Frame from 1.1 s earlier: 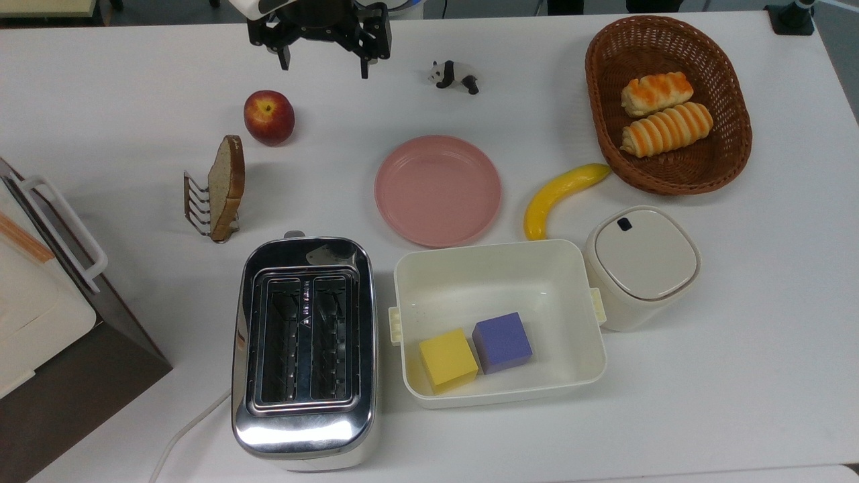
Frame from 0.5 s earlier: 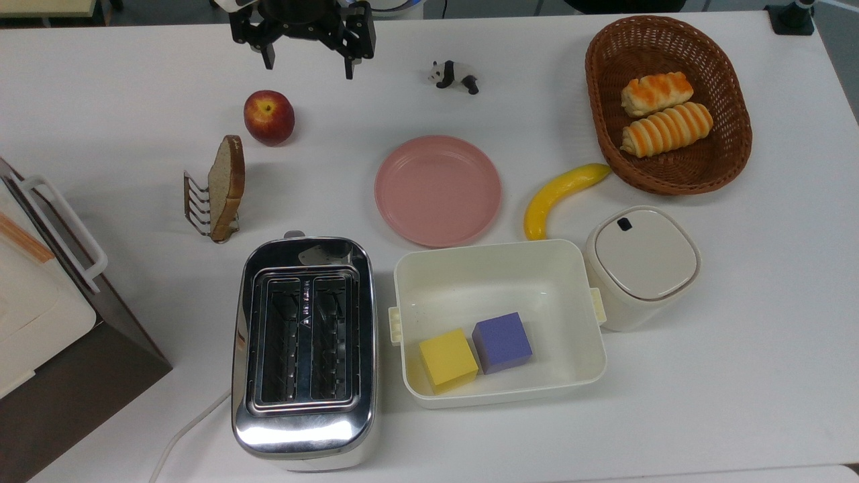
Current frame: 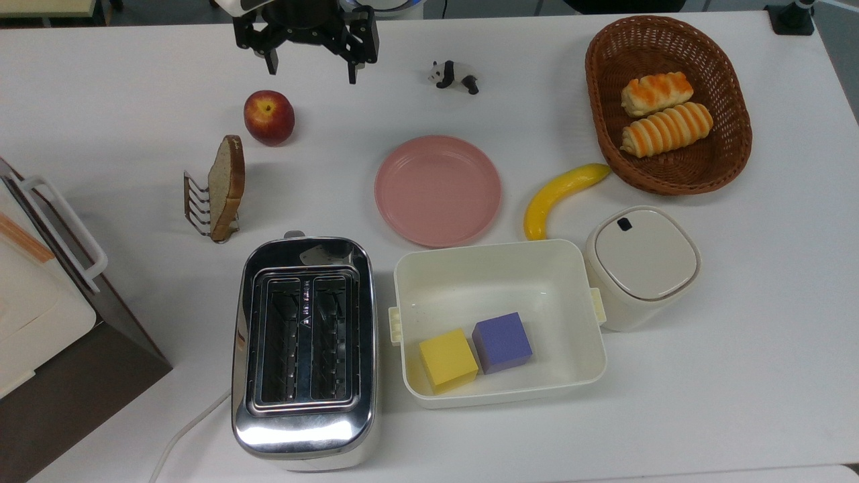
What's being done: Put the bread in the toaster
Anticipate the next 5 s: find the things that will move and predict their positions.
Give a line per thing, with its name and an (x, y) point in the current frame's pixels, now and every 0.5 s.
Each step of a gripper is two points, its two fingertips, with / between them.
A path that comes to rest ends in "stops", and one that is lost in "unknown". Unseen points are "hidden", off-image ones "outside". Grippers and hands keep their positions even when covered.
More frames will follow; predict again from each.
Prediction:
slice of bread: (227, 186) (227, 186) (227, 186) (227, 186) (227, 186) (227, 186) (226, 187) (218, 187) (206, 184) (213, 198) (262, 273)
gripper: (277, 68)/(350, 77) (278, 72)/(351, 80) (280, 80)/(352, 88) (276, 87)/(347, 92) (243, 123)/(313, 131) (226, 155)/(290, 162) (215, 173)/(264, 179) (215, 172)/(224, 172) (203, 151)/(213, 152) (208, 154)/(220, 156) (257, 231)/(269, 234)

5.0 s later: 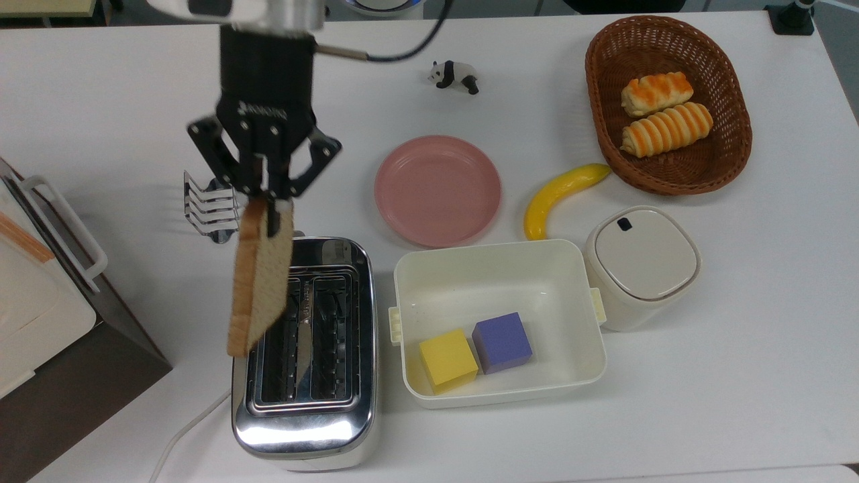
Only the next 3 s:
slice of bread: (262, 272) (274, 303) (260, 298) (274, 300) (294, 337) (293, 345) (293, 345)
gripper: (256, 230)/(268, 232) (276, 267)/(287, 269) (250, 259)/(261, 261) (263, 254)/(284, 258) (236, 238)/(316, 258) (268, 163)/(342, 185) (302, 54)/(374, 71)

